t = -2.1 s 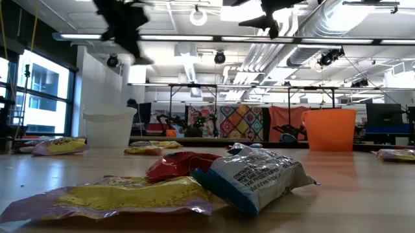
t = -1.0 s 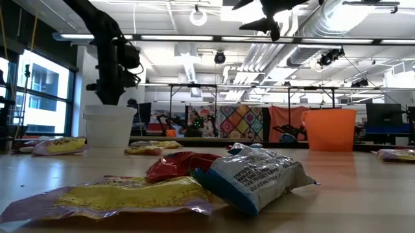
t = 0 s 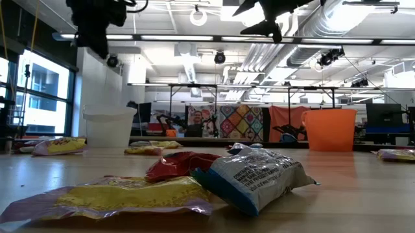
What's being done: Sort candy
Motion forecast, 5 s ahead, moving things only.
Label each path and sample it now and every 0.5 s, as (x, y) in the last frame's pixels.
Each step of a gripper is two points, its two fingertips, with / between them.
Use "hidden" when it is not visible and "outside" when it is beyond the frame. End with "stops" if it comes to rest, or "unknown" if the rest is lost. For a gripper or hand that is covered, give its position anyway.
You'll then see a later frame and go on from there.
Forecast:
robot's left gripper: (104, 59)/(105, 56) (51, 111)/(52, 110) (39, 142)/(41, 144) (48, 141)/(48, 141) (64, 54)/(64, 53) outside outside outside outside (134, 35)/(134, 35) (141, 82)/(141, 82)
robot's right gripper: (232, 17)/(241, 33) (232, 17)/(240, 32) (232, 16)/(240, 32) (232, 16)/(240, 32) (232, 17)/(240, 32) (232, 20)/(240, 34) (232, 20)/(240, 34) (239, 38)/(240, 39) (256, 74)/(256, 74) (262, 126)/(265, 128) (249, 137)/(263, 145)

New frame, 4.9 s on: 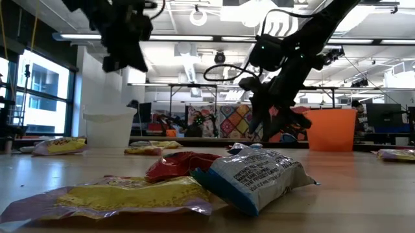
small blue and silver candy packet: (239, 149) (239, 149) (234, 129) (212, 77) (200, 38) (198, 33) (197, 35) (173, 50) (120, 84) hidden hidden
robot's left gripper: (145, 73)/(145, 73) (145, 82)/(145, 82) (158, 74)/(158, 74) (182, 51)/(184, 47) (197, 45)/(201, 31) (197, 43)/(200, 32) (199, 35)/(199, 35) (179, 44)/(179, 44) (115, 85)/(115, 85) (112, 113)/(112, 113) (111, 113)/(114, 112)
robot's right gripper: (250, 134)/(262, 142) (239, 150)/(253, 158) (232, 142)/(234, 143) (207, 66)/(207, 67) (199, 34)/(199, 34) (197, 31)/(197, 31) (196, 29)/(197, 31) (195, 19)/(201, 31) (196, 25)/(202, 36) (196, 25)/(201, 34) (198, 39)/(204, 49)

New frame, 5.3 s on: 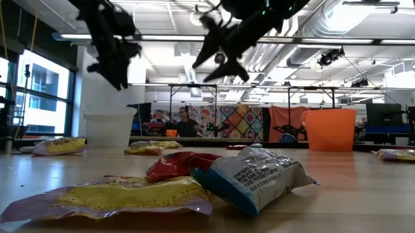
yellow and purple candy packet: (143, 151) (143, 151) (143, 151) (164, 125) (185, 98) (247, 81) (300, 73) hidden hidden hidden hidden
robot's left gripper: (120, 90)/(125, 88) (121, 56)/(125, 51) (116, 55)/(119, 49) stops
robot's right gripper: (193, 70)/(203, 83) (174, 123)/(189, 136) (158, 138)/(171, 151) (139, 141)/(140, 142) (165, 87)/(165, 87) (256, 62)/(256, 62) (313, 80)/(313, 80) (321, 112)/(321, 112) (309, 90)/(319, 88) (343, 98)/(352, 103) (385, 145)/(391, 147)

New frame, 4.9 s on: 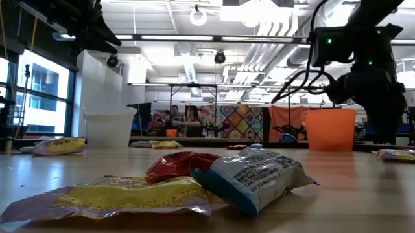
yellow and purple candy packet: (398, 155) (399, 154) (375, 137) (305, 97) (305, 95) hidden hidden hidden hidden hidden hidden
robot's left gripper: (117, 52)/(120, 46) (115, 55)/(119, 49) (115, 55)/(119, 49) (115, 55)/(118, 49) (117, 52)/(119, 46) (121, 42)/(121, 41) (128, 45)/(128, 45) (141, 44)/(141, 44) (147, 49)/(147, 49) (152, 57)/(152, 57) (142, 86)/(142, 86)
robot's right gripper: (383, 140)/(390, 143) (402, 157)/(406, 156) (374, 138)/(374, 138) (297, 91)/(297, 91) (314, 105)/(314, 105) (317, 114)/(318, 114) (312, 104)/(321, 103) (282, 85)/(283, 85) (246, 82)/(246, 82) (239, 73)/(239, 73) (235, 68)/(235, 68)

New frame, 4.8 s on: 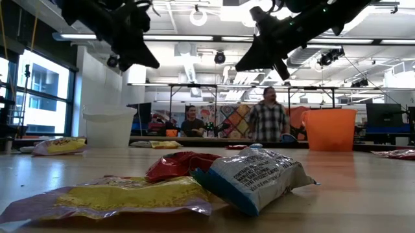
yellow and purple candy packet: (60, 146) (60, 146) (60, 146) (76, 138) (148, 91) (198, 43) (215, 39) (220, 40) (225, 40) (265, 61) (327, 104)
robot's left gripper: (158, 67)/(158, 67) (97, 102)/(97, 102) (51, 123)/(48, 121) (52, 149)/(52, 149) (154, 78)/(154, 78) (191, 47)/(191, 47) (216, 42)/(216, 42) (217, 45)/(217, 45) (221, 44)/(221, 41) (204, 41)/(205, 30) (176, 47)/(177, 39)
robot's right gripper: (236, 69)/(236, 69) (236, 70)/(236, 70) (236, 70)/(236, 70) (236, 71)/(236, 71) (228, 51)/(229, 55) (223, 26)/(224, 40) (222, 25)/(223, 39) (222, 24)/(223, 38) (224, 34)/(224, 36) (266, 55)/(266, 55) (325, 98)/(325, 98)

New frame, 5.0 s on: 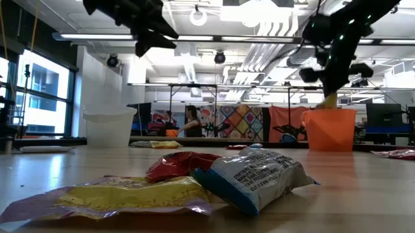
red candy packet: (186, 167) (186, 167) (186, 167) (186, 167) (186, 167) (186, 167) (186, 167) (186, 167) (186, 167) (186, 168) (190, 156)
yellow and purple candy packet: (113, 199) (113, 199) (113, 199) (113, 199) (113, 199) (113, 199) (113, 199) (113, 199) (113, 199) (111, 199) (100, 200)
robot's left gripper: (176, 47)/(177, 39) (164, 59)/(166, 53) (147, 64)/(147, 60) (139, 69)/(139, 69) (147, 73)/(146, 73) (188, 90)/(182, 81) (205, 90)/(199, 81) (207, 91)/(201, 81) (204, 109)/(196, 93) (207, 136)/(188, 131) (197, 183)/(183, 187)
robot's right gripper: (325, 98)/(325, 98) (329, 101)/(336, 100) (304, 77)/(311, 80) (301, 94)/(301, 94) (315, 107)/(315, 107) (310, 104)/(310, 104) (304, 101)/(304, 101) stops

